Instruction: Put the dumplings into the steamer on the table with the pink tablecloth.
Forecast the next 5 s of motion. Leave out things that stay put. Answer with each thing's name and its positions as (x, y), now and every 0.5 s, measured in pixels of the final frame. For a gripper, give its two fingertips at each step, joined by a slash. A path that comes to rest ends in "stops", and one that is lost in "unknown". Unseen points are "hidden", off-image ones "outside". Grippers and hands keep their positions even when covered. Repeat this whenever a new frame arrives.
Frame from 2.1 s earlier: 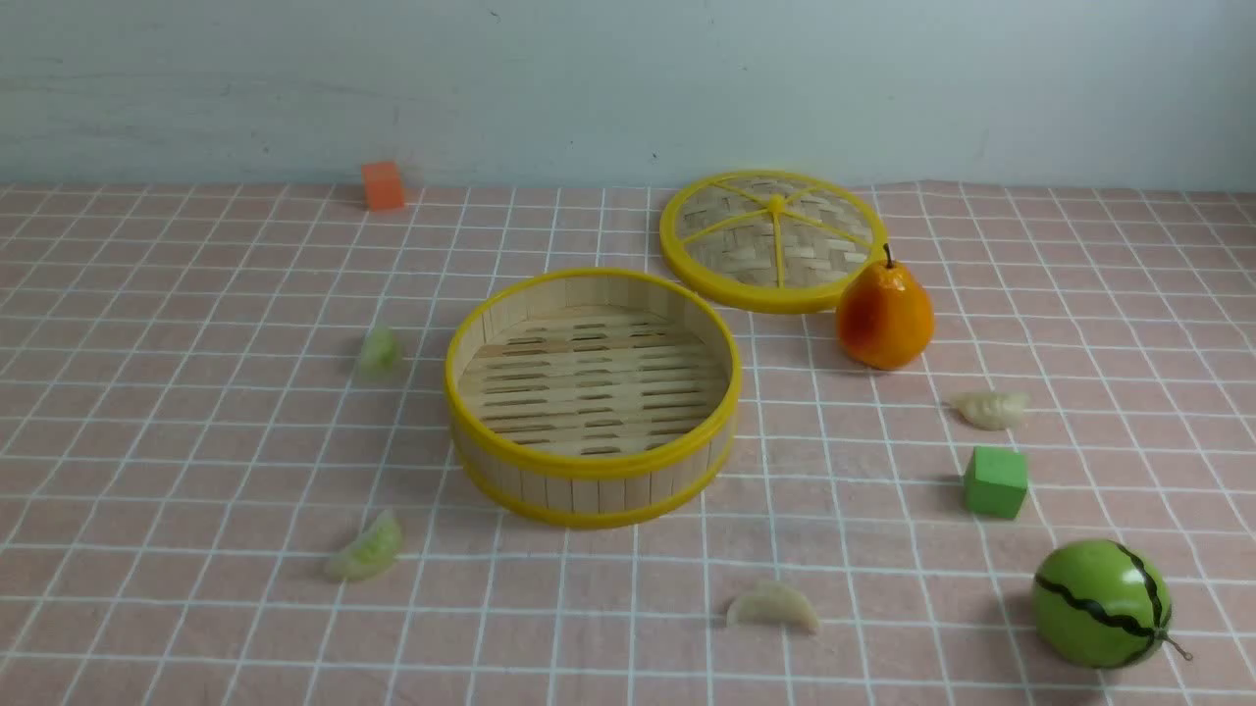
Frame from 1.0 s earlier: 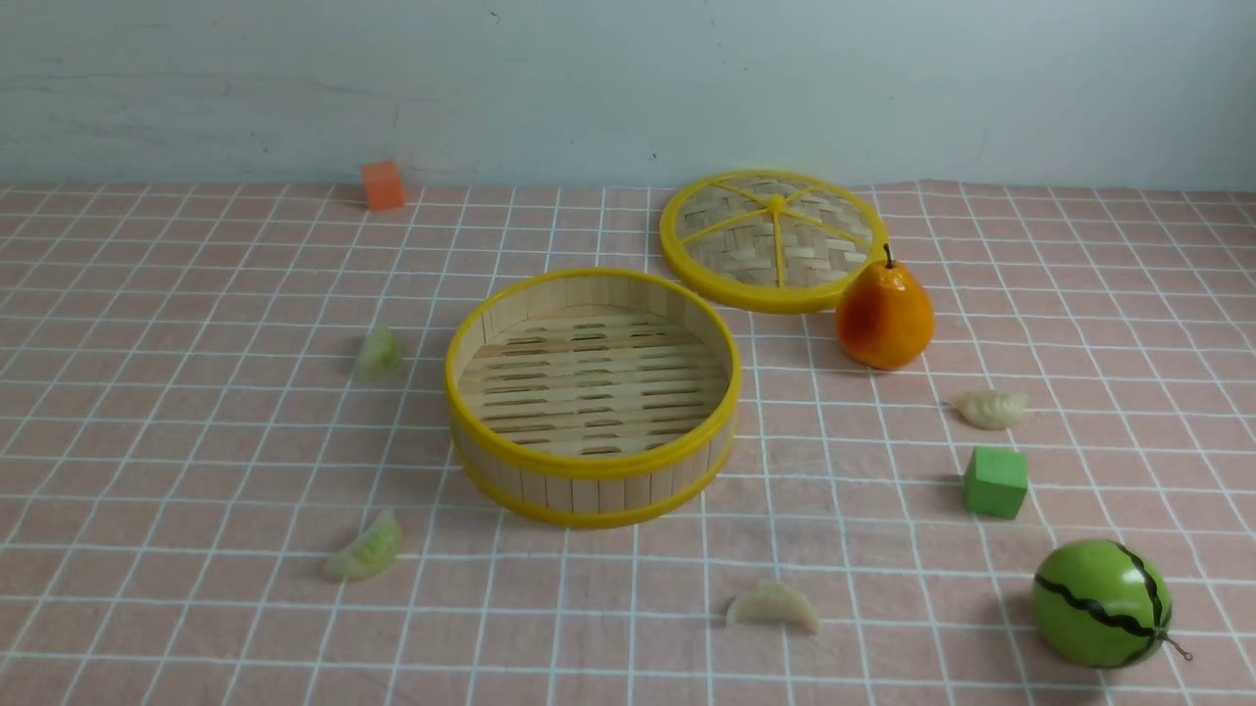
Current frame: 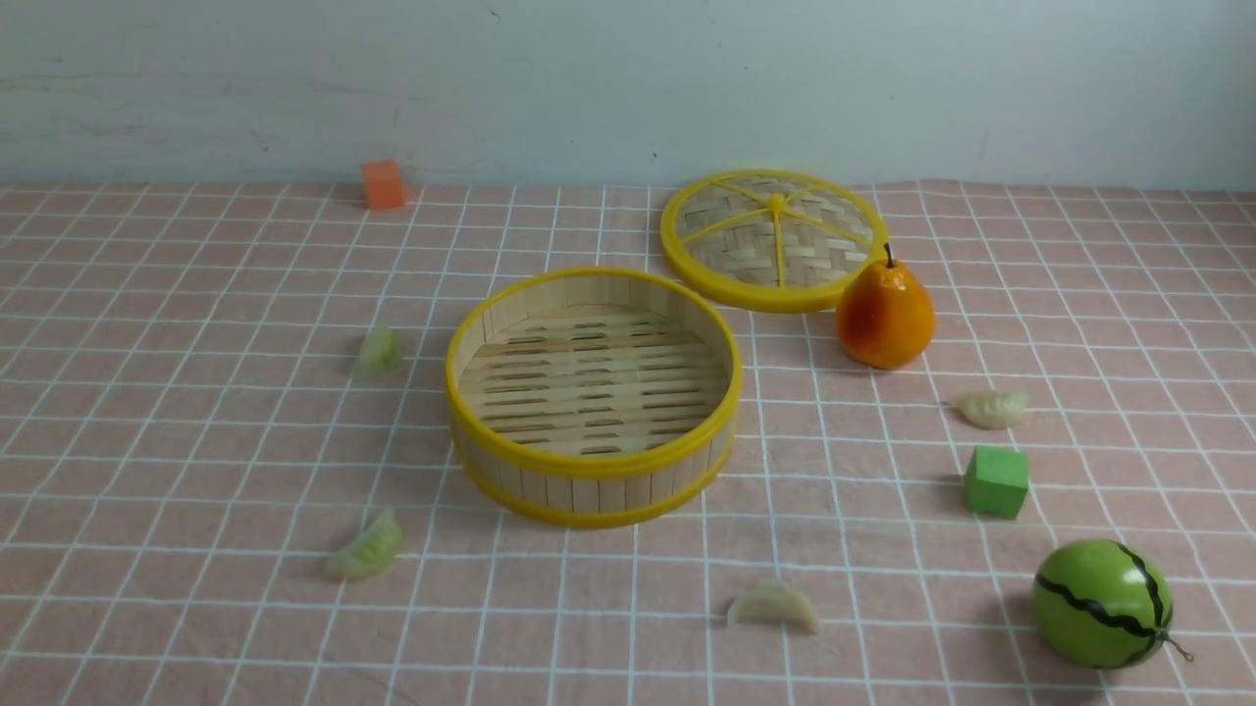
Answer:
pale green dumpling: (379, 353) (379, 353) (379, 353) (379, 353) (379, 353) (376, 349) (464, 329) (538, 339) (542, 357) stops
pale green dumpling: (367, 547) (367, 547) (367, 547) (367, 547) (367, 547) (367, 547) (367, 547) (367, 547) (367, 547) (411, 491) (484, 397)
robot's left gripper: outside outside (206, 399)/(206, 399) (376, 294)/(376, 294) (331, 303)/(394, 290) (365, 355)/(398, 350) (431, 214)/(467, 210) (527, 351)/(573, 351) (345, 238)/(422, 245) (352, 510)/(409, 519) (385, 430)/(414, 431)
robot's right gripper: outside outside (1251, 703)/(1253, 703) (1085, 663)/(1088, 662) (1076, 662)/(1078, 661) (1071, 658)/(1074, 657) (1070, 651)/(1074, 649) (1059, 649)/(1064, 647) (1055, 655)/(1060, 652) stops

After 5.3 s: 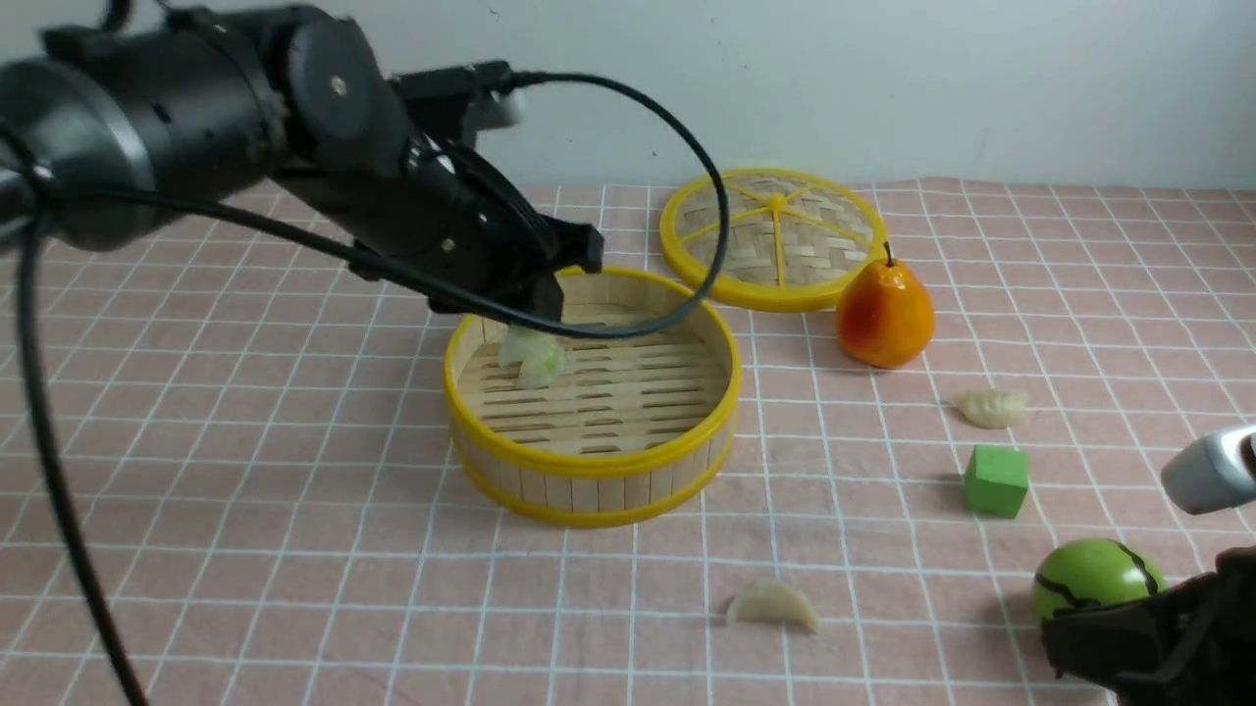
pale green dumpling: (528, 341) (547, 428) stops
white dumpling: (991, 408) (991, 408) (991, 408) (991, 408) (959, 363) (927, 318) (839, 291) (669, 321) (657, 333) (648, 343) (648, 343)
robot's left gripper: (520, 304)/(547, 304) (537, 411)/(583, 415) (374, 200)/(386, 201) (54, 628)/(54, 628) outside outside outside outside outside outside outside
robot's right gripper: (1049, 645)/(1058, 641) (1044, 642)/(1055, 638) (1087, 573)/(1105, 570) (1009, 359)/(1077, 349) (959, 390)/(1015, 365) (979, 430)/(998, 421) (809, 246)/(829, 240) (634, 340)/(662, 331) (683, 306)/(745, 267) (757, 529)/(804, 493) (763, 591)/(803, 563)

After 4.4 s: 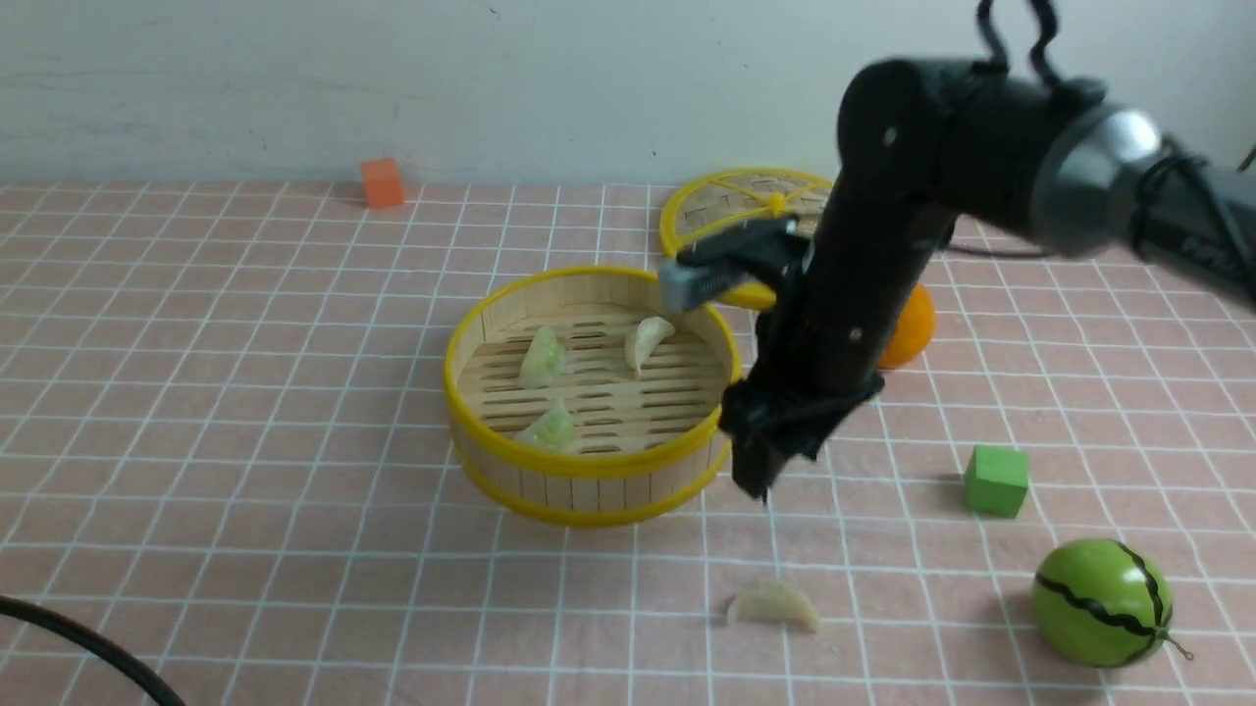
white dumpling: (773, 606) (771, 605) (769, 605) (753, 570) (681, 402) (665, 410) (649, 418) stops
robot's right gripper: (745, 477)/(793, 443) (764, 591)/(804, 562) (745, 564)/(789, 530) (758, 611)/(778, 596) (672, 420)/(693, 405) (646, 429)/(668, 409) (677, 206)/(732, 170) outside (1132, 556)/(1132, 556) (1080, 690)/(1082, 687) outside

